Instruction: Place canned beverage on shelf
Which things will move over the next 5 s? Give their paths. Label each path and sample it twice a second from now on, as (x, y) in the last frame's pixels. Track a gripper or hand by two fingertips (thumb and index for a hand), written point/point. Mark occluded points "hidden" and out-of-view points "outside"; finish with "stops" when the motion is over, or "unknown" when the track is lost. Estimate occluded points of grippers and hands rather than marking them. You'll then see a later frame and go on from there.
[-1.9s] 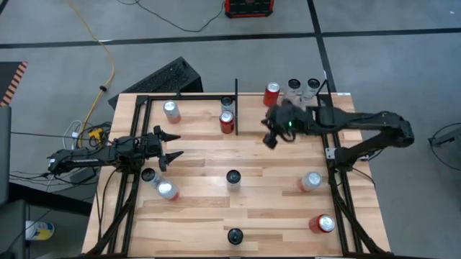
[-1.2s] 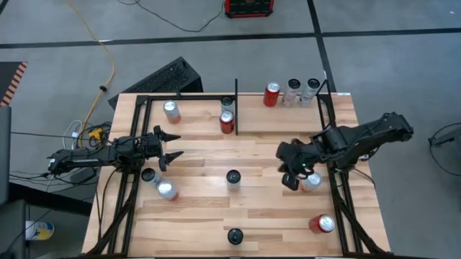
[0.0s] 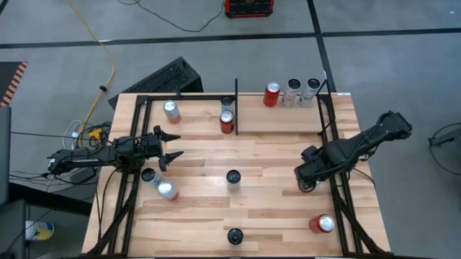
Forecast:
silver and orange can: (310, 182) (310, 182) (310, 182) hidden hidden hidden (267, 119) stops
robot's right gripper: (311, 180)/(327, 170) (309, 182)/(325, 173) (306, 185)/(320, 176) (298, 179)/(309, 171) (273, 143)/(282, 133) (264, 125)/(273, 115) (264, 123)/(273, 111) (264, 123)/(273, 111) (263, 117)/(273, 105) (270, 116)/(281, 103) (278, 139)/(288, 128)

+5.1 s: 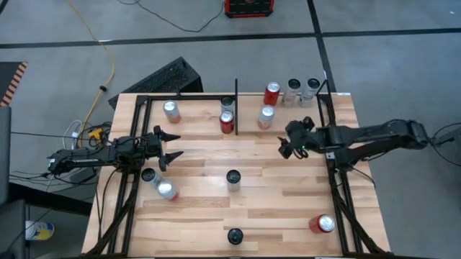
silver and orange can: (266, 117) (266, 117) (265, 115) (261, 111) (257, 107) (253, 103) stops
robot's right gripper: (277, 137)/(286, 128) (276, 128)/(276, 128) (269, 124)/(269, 124) (266, 117)/(266, 117) (263, 111)/(263, 111) (259, 105)/(259, 105) (259, 101)/(259, 101) (260, 102)/(260, 101) (258, 105)/(259, 105) (258, 101)/(258, 101) (255, 106)/(255, 106)

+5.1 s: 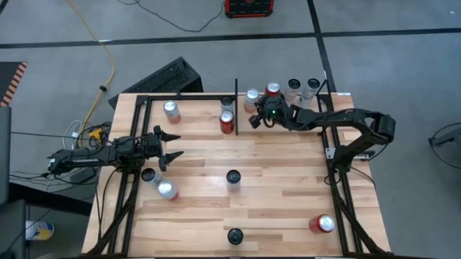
robot's right gripper: (255, 104)/(255, 104) (256, 100)/(256, 100) (253, 105)/(254, 105) (255, 101)/(255, 101) (254, 100)/(254, 100) (250, 106)/(250, 106) (247, 102)/(247, 102) (253, 103)/(253, 103) (251, 103)/(251, 102) (258, 118)/(258, 117) (271, 156)/(271, 156)

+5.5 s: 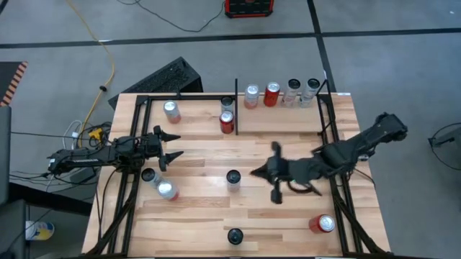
robot's right gripper: (251, 177)/(251, 175) (233, 197)/(231, 187) (229, 190)/(228, 175) (230, 184)/(228, 167) (229, 185)/(226, 166) (227, 183)/(225, 163) (225, 148)/(228, 129) (219, 99)/(226, 85) (222, 102)/(228, 90) (223, 106)/(227, 92) (225, 108)/(228, 94)

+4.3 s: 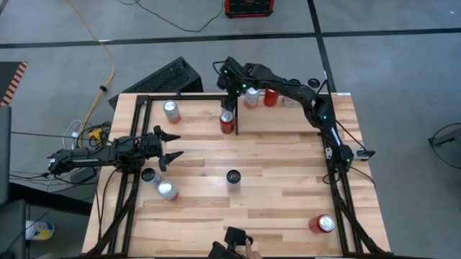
silver can with black top: (227, 109) (227, 109) (227, 109) (225, 109) (224, 109) (215, 112) (209, 124) (233, 140) (274, 131) (306, 117) (308, 110)
human hand: (238, 258)/(247, 240) (236, 257)/(244, 239) (237, 257)/(246, 238) (236, 256)/(245, 240) (235, 256)/(243, 241) (230, 258)/(236, 247) outside outside outside outside outside
robot's right gripper: (221, 104)/(226, 91) (223, 108)/(225, 94) (225, 109)/(227, 95) (226, 108)/(228, 96) (222, 106)/(224, 95) (214, 108)/(216, 96) (206, 123)/(206, 111) (232, 141)/(230, 128) (278, 125)/(284, 113) (304, 108)/(315, 103) (303, 100)/(315, 97)

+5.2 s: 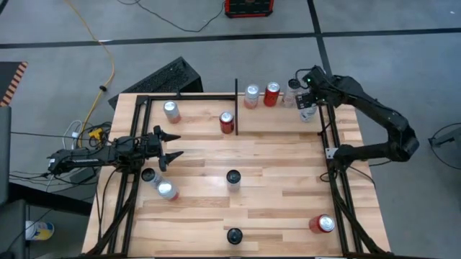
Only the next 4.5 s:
robot's right gripper: (307, 100)/(320, 97) (307, 99)/(320, 96) (307, 99)/(320, 96) (306, 100)/(321, 97) (306, 93)/(322, 89) (268, 117)/(277, 106) (237, 177)/(239, 159) (228, 186)/(229, 168) (234, 216)/(227, 197) (241, 240)/(230, 223)

